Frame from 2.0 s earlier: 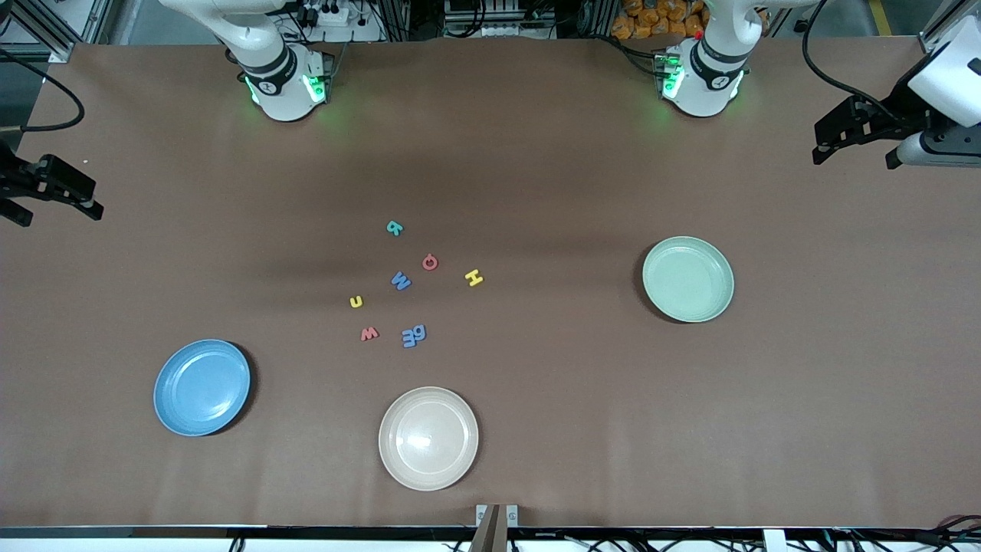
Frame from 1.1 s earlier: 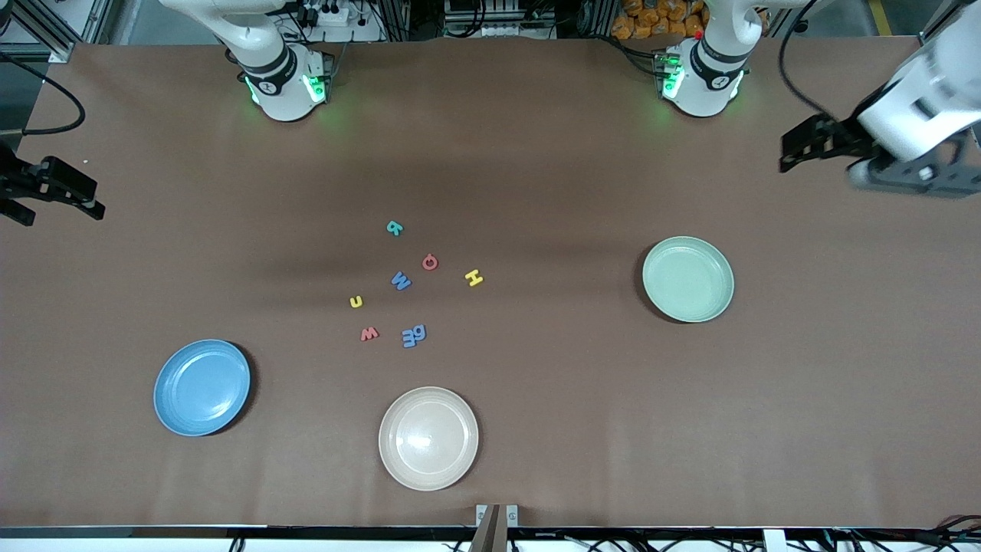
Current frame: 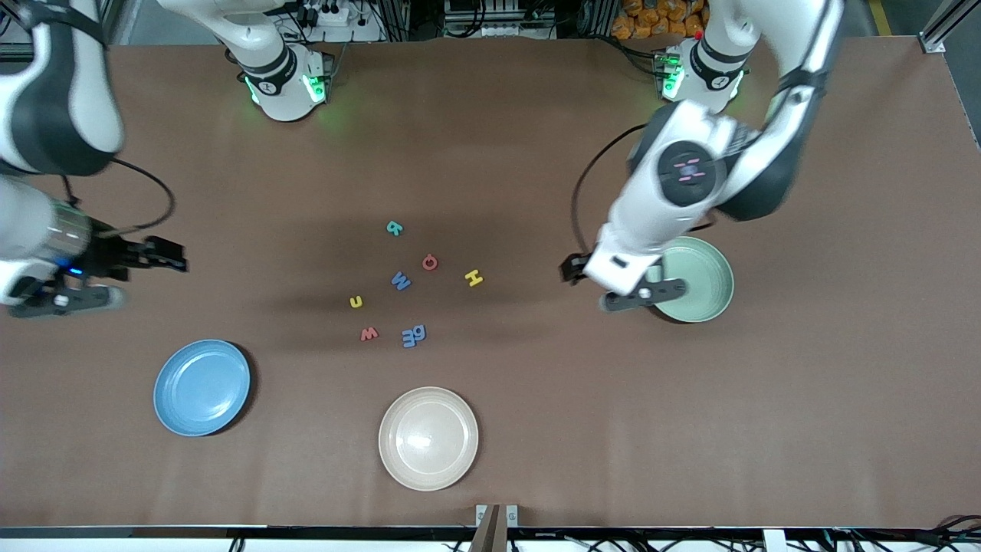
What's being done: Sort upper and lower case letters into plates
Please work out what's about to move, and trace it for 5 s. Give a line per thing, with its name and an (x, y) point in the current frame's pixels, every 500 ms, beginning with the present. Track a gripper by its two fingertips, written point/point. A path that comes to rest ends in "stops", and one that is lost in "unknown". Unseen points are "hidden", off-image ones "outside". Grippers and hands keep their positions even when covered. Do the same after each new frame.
robot's left gripper: (571, 282)/(618, 272) (514, 294)/(548, 270) (492, 289)/(519, 260) (471, 289)/(506, 271) (470, 277)/(507, 262) (456, 286)/(494, 272) (453, 294)/(488, 275) (455, 289)/(486, 271) (461, 286)/(480, 275) (464, 284)/(476, 277) (469, 280)/(482, 273)
robot's right gripper: (134, 276)/(187, 268) (225, 309)/(272, 297) (289, 314)/(334, 303) (325, 305)/(366, 295) (334, 306)/(372, 296) (339, 305)/(376, 295) (342, 303)/(380, 294) (349, 304)/(374, 298) (356, 305)/(366, 302) (331, 326)/(342, 324) (259, 352)/(271, 350)

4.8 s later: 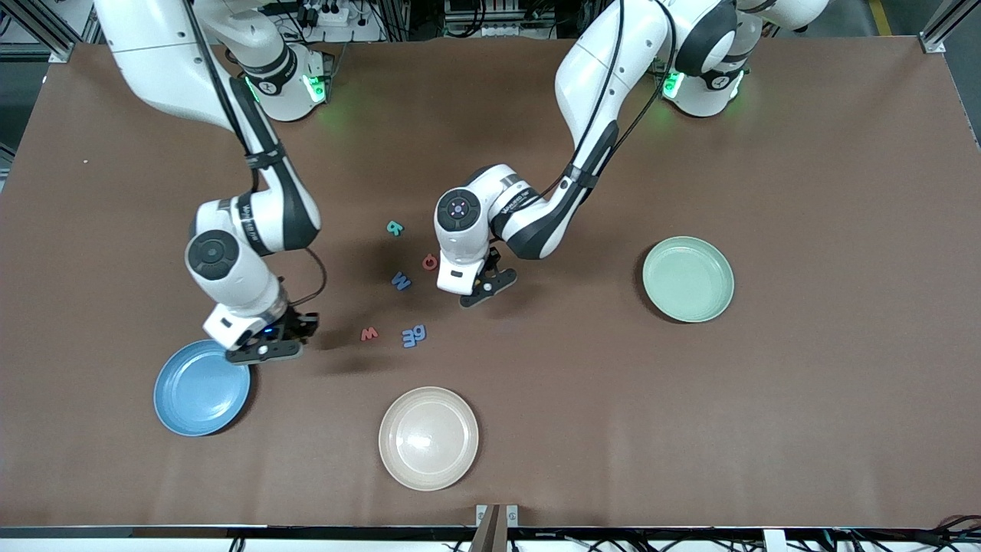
robot's left gripper: (465, 284)/(477, 277) (474, 278)/(486, 270) (524, 269)/(539, 262) (613, 249)/(630, 246) (662, 258)/(678, 258) (665, 272)/(682, 273) (640, 267)/(680, 267) (558, 268)/(596, 257) (480, 274)/(519, 266) (428, 275)/(469, 276) (412, 270)/(451, 280)
robot's right gripper: (293, 341)/(305, 340) (215, 362)/(229, 360) (188, 387)/(202, 385) (176, 399)/(218, 393) (245, 379)/(292, 377) (255, 320)/(297, 338) (274, 306)/(306, 336) (287, 307)/(311, 343) (294, 315)/(312, 353) (308, 321)/(321, 360) (289, 330)/(299, 371)

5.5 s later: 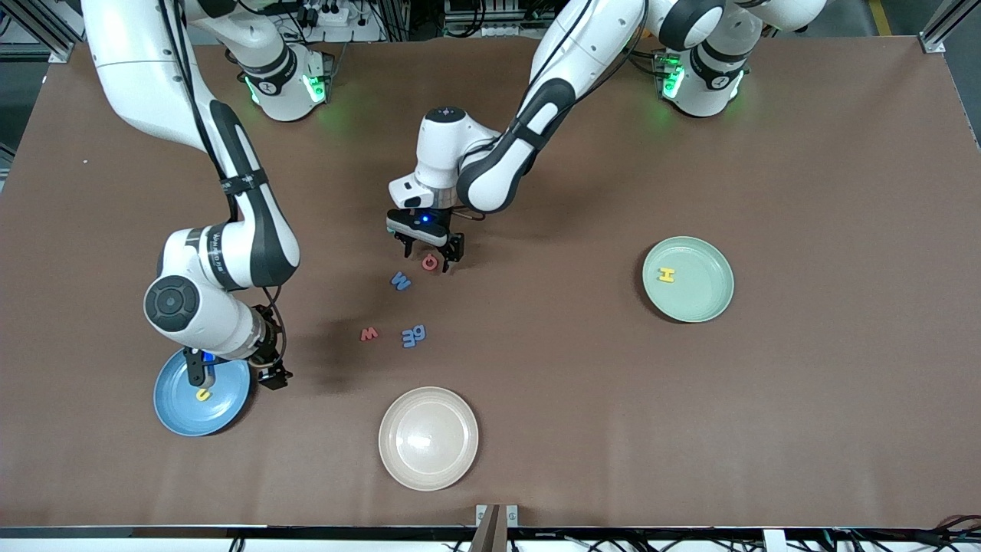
robot's left gripper: (408, 255)/(443, 269) (414, 259)/(449, 271) (415, 262)/(438, 268) (416, 261)/(435, 266) (416, 261)/(431, 264) (416, 262)/(432, 264) (416, 260)/(432, 261) (429, 257)/(446, 257) (491, 261)/(508, 263) (586, 252)/(603, 256) (675, 254)/(691, 261)
robot's right gripper: (279, 333)/(288, 375) (275, 335)/(283, 377) (275, 335)/(283, 377) (275, 335)/(283, 377) (275, 335)/(283, 377) (284, 334)/(292, 376) (295, 336)/(303, 378) (333, 339)/(339, 380) (387, 336)/(393, 375) (404, 326)/(411, 365) (408, 318)/(417, 356)

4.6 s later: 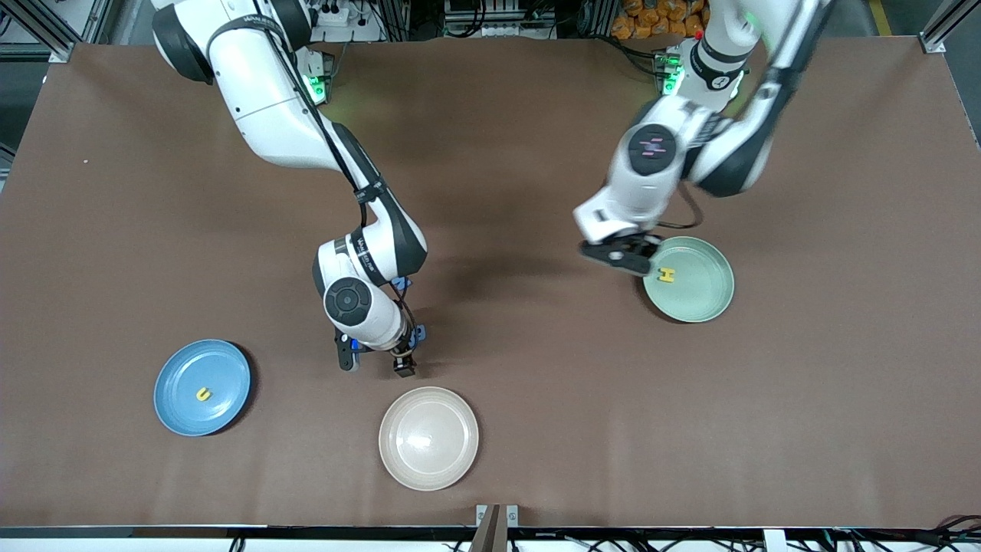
blue letter m: (408, 339) hidden hidden hidden hidden hidden hidden (193, 377) (196, 376) stops
robot's left gripper: (608, 250)/(626, 256) (681, 259)/(697, 267) (694, 266)/(719, 279) (651, 257)/(691, 270) (571, 251)/(611, 250) (541, 264)/(580, 258) (488, 274)/(527, 267) (431, 281)/(474, 281) (397, 257)/(438, 254) (380, 228)/(420, 231) (372, 227)/(410, 235)
robot's right gripper: (405, 324)/(412, 363) (408, 318)/(417, 356) (406, 318)/(415, 355) (404, 318)/(414, 355) (407, 328)/(412, 349) (398, 337)/(402, 354) (308, 365)/(311, 383) (196, 373)/(199, 392) (182, 365)/(186, 392) (182, 356)/(188, 397) (184, 354)/(190, 395)

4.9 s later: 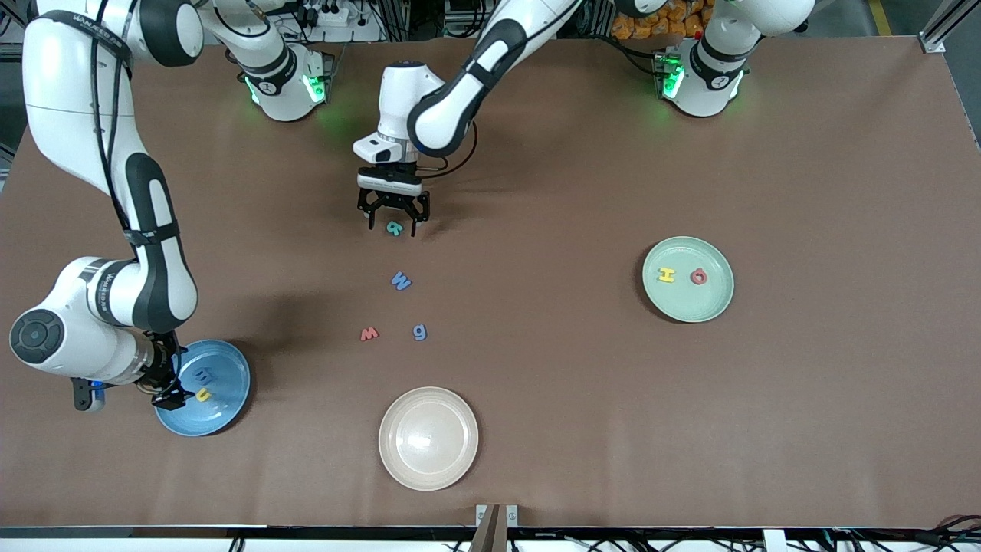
robot's left gripper: (372, 227)/(410, 234) (381, 230)/(415, 240) (378, 221)/(411, 231) (382, 225)/(400, 231) (383, 226)/(398, 231) (382, 226)/(397, 231) (383, 227)/(399, 230) (451, 249)/(467, 253) (556, 264)/(572, 274) (625, 256)/(640, 268) (669, 265)/(682, 278)
robot's right gripper: (184, 354)/(190, 395) (181, 353)/(187, 394) (179, 353)/(185, 394) (178, 353)/(185, 394) (178, 353)/(185, 394) (180, 353)/(187, 394) (209, 358)/(217, 398) (252, 363)/(274, 396) (302, 360)/(339, 375) (367, 344)/(409, 339) (391, 335)/(430, 324)

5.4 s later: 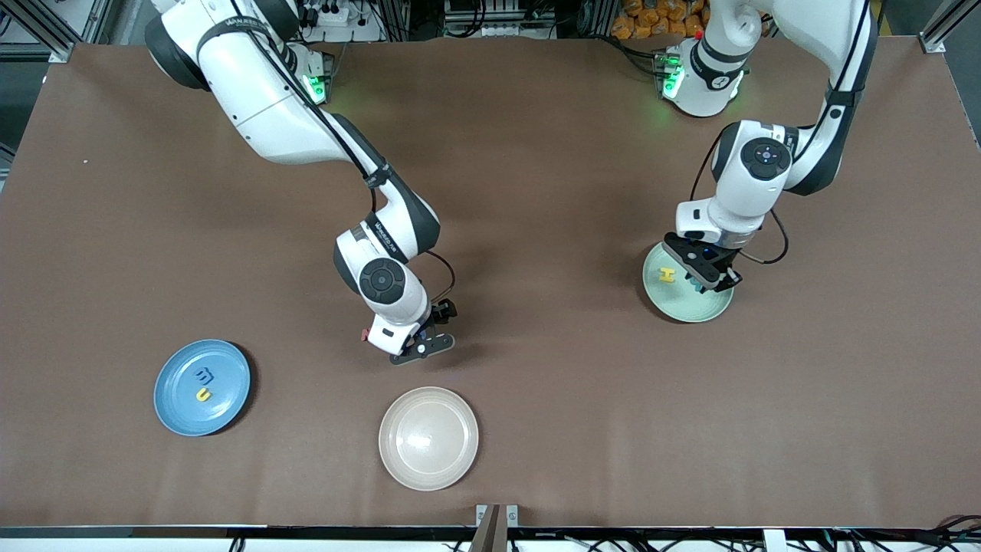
blue letter g: (420, 333) (420, 333) hidden hidden hidden hidden (231, 371) stops
robot's left gripper: (689, 279)/(702, 291) (684, 281)/(697, 292) (674, 274)/(700, 294) (627, 266)/(665, 282) (538, 262)/(577, 271) (451, 284)/(490, 300) (402, 283)/(437, 306) (394, 272)/(425, 294) (392, 272)/(422, 293) (392, 274)/(423, 295) (393, 280)/(415, 296)
robot's right gripper: (408, 332)/(445, 319) (404, 335)/(442, 322) (418, 337)/(429, 333) (409, 347)/(420, 344) (325, 373)/(338, 372) (220, 375)/(233, 377) (211, 373)/(225, 375) (182, 367)/(222, 376) (166, 364)/(208, 374) (154, 364)/(198, 374) (163, 349)/(208, 357)

